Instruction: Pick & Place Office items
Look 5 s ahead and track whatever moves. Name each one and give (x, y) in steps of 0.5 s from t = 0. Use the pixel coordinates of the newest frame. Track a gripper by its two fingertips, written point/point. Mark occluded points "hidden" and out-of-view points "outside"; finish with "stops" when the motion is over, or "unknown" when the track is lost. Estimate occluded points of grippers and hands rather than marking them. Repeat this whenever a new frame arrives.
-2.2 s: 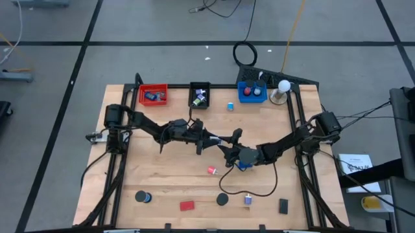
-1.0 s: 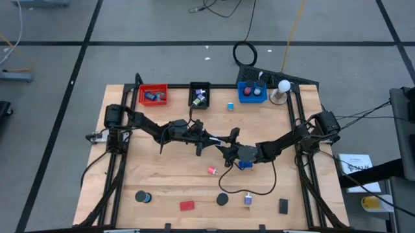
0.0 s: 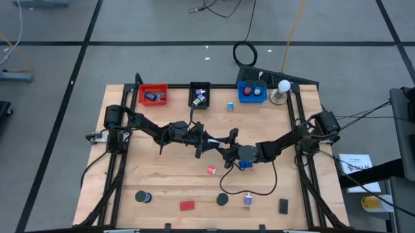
white eraser: (214, 141) (211, 136) (182, 115) (157, 97) (151, 94) (150, 92) (152, 90) hidden hidden hidden (154, 94)
robot's left gripper: (218, 141)/(218, 146) (215, 138)/(215, 139) (183, 112)/(184, 113) (156, 95)/(158, 95) (152, 94)/(154, 94) (151, 89)/(153, 89) (153, 87)/(155, 87) (154, 87)/(156, 87) (151, 86)/(157, 87) (165, 95)/(165, 95) (179, 120)/(179, 120)
robot's right gripper: (214, 146)/(215, 139) (218, 140)/(222, 131) (228, 133)/(231, 126) (229, 131)/(229, 130) stops

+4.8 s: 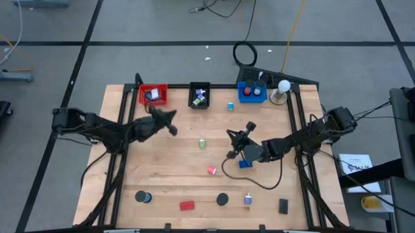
light blue binder clip: (230, 106) (230, 106) hidden hidden hidden hidden hidden (224, 105) (210, 99) (203, 97) (202, 99)
robot's left gripper: (177, 111)/(177, 111) (179, 120)/(180, 121) stops
robot's right gripper: (227, 130)/(228, 130) (231, 114)/(232, 114) (225, 111)/(228, 110) (223, 109)/(233, 106) (224, 108)/(234, 105) (224, 109)/(233, 106) (225, 107)/(231, 105) (224, 108)/(229, 106) (210, 102)/(214, 99) (204, 101)/(208, 98) (202, 101)/(207, 98)

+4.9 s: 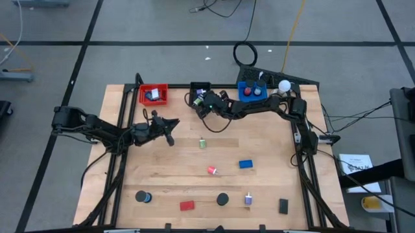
robot's left gripper: (179, 120)/(180, 121) (179, 120)/(180, 121) (179, 120)/(180, 121) (179, 119)/(180, 120) (186, 129)/(186, 129) (190, 144)/(190, 144) (193, 164)/(193, 165) (193, 183)/(193, 187) (190, 189)/(191, 202) (187, 193)/(188, 208) (186, 200)/(185, 214)
robot's right gripper: (202, 101)/(207, 98) (201, 102)/(206, 98) (212, 104)/(212, 104) (236, 117)/(237, 117) (238, 127)/(238, 127) (238, 130)/(238, 130) stops

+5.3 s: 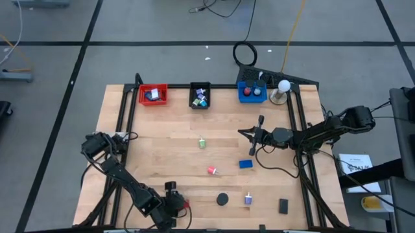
red eraser: (183, 205) (173, 159) (165, 135) (165, 134) (165, 133) hidden hidden hidden hidden hidden (148, 96)
robot's left gripper: (184, 199)/(184, 207) (168, 154)/(172, 159) (162, 136)/(168, 139) (160, 130)/(168, 134) (160, 133)/(166, 137) (158, 127)/(162, 130) (151, 96)/(157, 97) (143, 92)/(149, 92) (143, 94)/(150, 95) (143, 92)/(152, 93) (175, 108)/(175, 109)

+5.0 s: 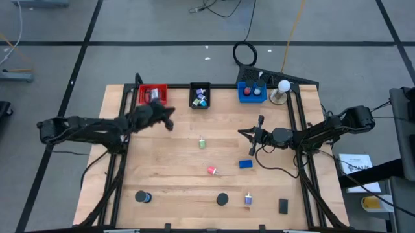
robot's left gripper: (175, 108)/(175, 109) (179, 128)/(180, 128) (184, 136)/(184, 136) (195, 140)/(195, 140) stops
robot's right gripper: (238, 131)/(238, 131) (238, 131)/(238, 131) (236, 132)/(236, 132) (233, 143)/(233, 143) (229, 153)/(230, 148) (239, 167)/(240, 159) (239, 179)/(239, 176) (231, 202)/(230, 187) (225, 208)/(221, 191) (224, 209)/(219, 193) (222, 206)/(218, 193)

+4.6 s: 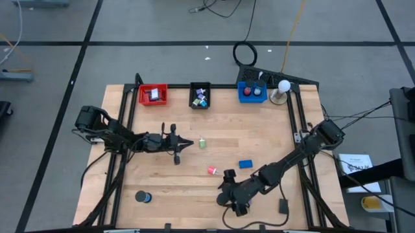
round black stamp: (222, 199) (222, 199) (224, 187) (241, 137) (260, 111) (264, 106) (264, 96) (257, 97) (254, 98) (254, 98) (254, 85)
robot's right gripper: (223, 207)/(219, 191) (222, 205)/(218, 194) (221, 204)/(218, 193) (236, 137)/(240, 129) (251, 113)/(258, 108) (250, 113)/(259, 107) (254, 109)/(264, 103) (251, 115)/(262, 110) (252, 115)/(260, 111) (252, 115)/(258, 112) (254, 92)/(262, 89)

